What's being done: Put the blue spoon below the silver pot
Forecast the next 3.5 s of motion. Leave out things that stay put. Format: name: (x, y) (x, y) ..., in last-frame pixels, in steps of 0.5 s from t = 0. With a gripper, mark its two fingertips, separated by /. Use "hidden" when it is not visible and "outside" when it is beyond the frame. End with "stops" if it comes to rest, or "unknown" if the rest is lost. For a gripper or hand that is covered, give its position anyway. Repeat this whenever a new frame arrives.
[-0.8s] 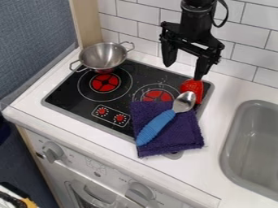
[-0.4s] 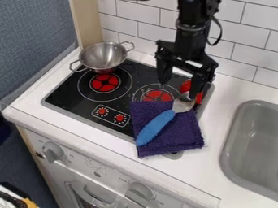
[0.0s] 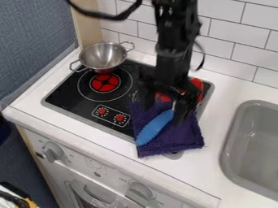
blue-handled spoon: (165, 119) (165, 119) (169, 119) (152, 98) (96, 95) (73, 94) stops
black robot gripper: (145, 109)/(176, 125) (141, 126)/(172, 141) (149, 129)/(168, 141) (134, 107)/(154, 117) (78, 107)/(98, 114) (56, 106)/(76, 113) stops

